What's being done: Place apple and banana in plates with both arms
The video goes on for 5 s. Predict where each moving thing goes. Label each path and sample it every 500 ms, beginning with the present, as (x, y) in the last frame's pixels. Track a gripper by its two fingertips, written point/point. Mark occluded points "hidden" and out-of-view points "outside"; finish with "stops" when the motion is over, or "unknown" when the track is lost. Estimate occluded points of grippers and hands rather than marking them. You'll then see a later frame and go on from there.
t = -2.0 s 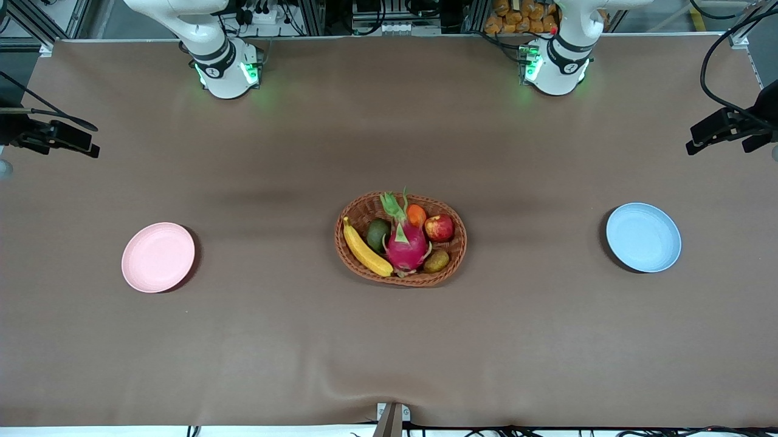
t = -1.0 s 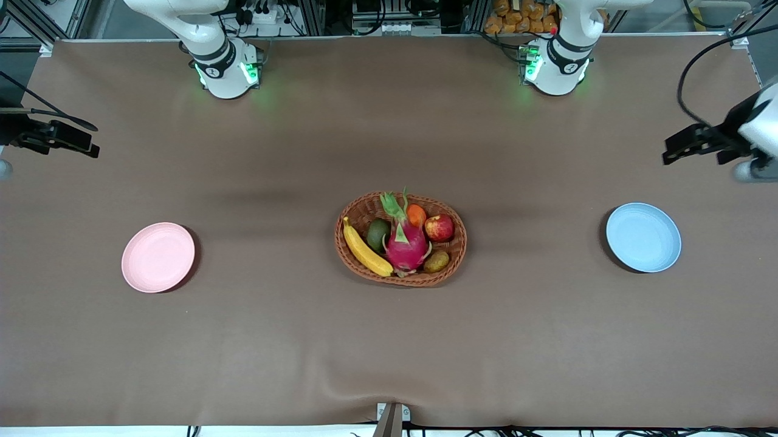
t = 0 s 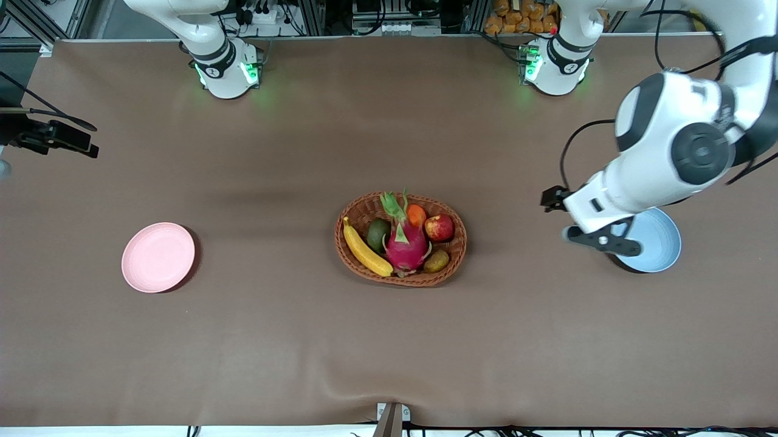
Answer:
robot's left gripper: (548, 209)/(590, 219) (501, 212)/(538, 226) (464, 212)/(497, 228) (439, 214)/(470, 230) (428, 219)/(457, 234) (424, 216)/(453, 232) (422, 219)/(449, 235) (424, 223)/(446, 236) (435, 227)/(456, 238) (446, 218)/(469, 227) (477, 216)/(502, 224)

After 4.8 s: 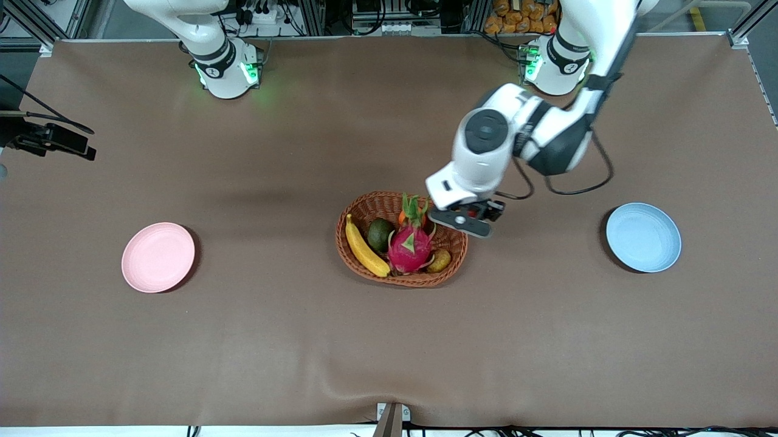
red apple: hidden (534, 225) (606, 218) (632, 218) (653, 219) (651, 223) (643, 223) (630, 217) stops
robot's left gripper: (454, 210)/(479, 218) (520, 224)/(544, 231) (607, 219)/(624, 225) (648, 213)/(656, 217) (658, 221)/(664, 225) (650, 225)/(655, 228) (654, 228)/(659, 231) (658, 231)/(665, 235) (685, 235)/(699, 243) (696, 240)/(727, 250) (705, 236)/(743, 245)
robot's right gripper: (48, 152)/(93, 156) (48, 152)/(93, 156) (48, 152)/(93, 156) (50, 153)/(95, 156) (82, 158)/(126, 158) (173, 206)/(216, 197) (286, 247)/(321, 232) (323, 272)/(357, 254) (355, 275)/(388, 262) (365, 278)/(398, 266) (361, 283)/(393, 270)

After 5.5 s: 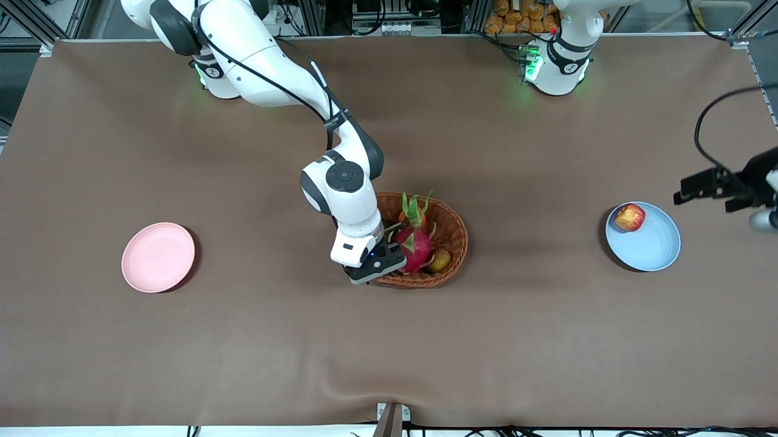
yellow banana: hidden hidden hidden hidden hidden hidden (243, 240) (185, 248) (158, 255) stops
robot's left gripper: (677, 203)/(724, 209) (699, 164)/(752, 168) (693, 116)/(745, 118) (684, 134)/(736, 137) (690, 138)/(741, 140) (695, 145)/(746, 145) (701, 147)/(753, 146) (700, 149)/(752, 148) (701, 149)/(753, 148) (698, 151)/(750, 150) (696, 152)/(747, 152)
robot's right gripper: (367, 282)/(388, 274) (367, 279)/(387, 272) (367, 277)/(383, 272) (367, 275)/(380, 271) (360, 268)/(373, 265) (301, 280)/(317, 278) (215, 277)/(231, 277) (151, 273)/(166, 272) (148, 286)/(162, 286) (145, 285)/(169, 285) (118, 264)/(157, 263)

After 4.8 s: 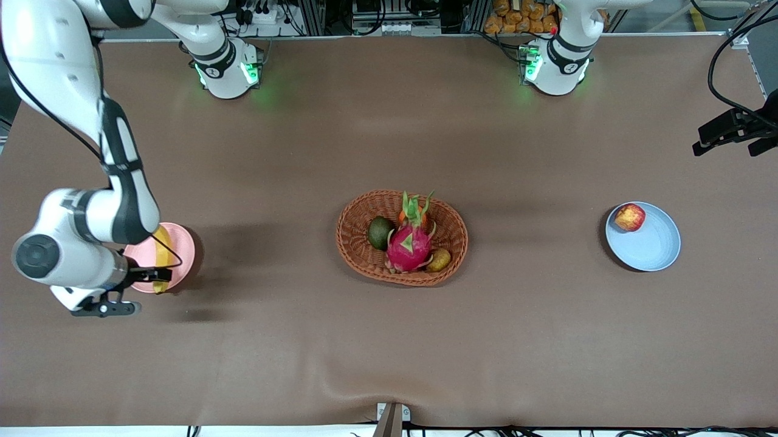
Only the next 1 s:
robot's right gripper: (129, 279)/(165, 278) (108, 242)/(150, 239) (83, 191)/(125, 189)

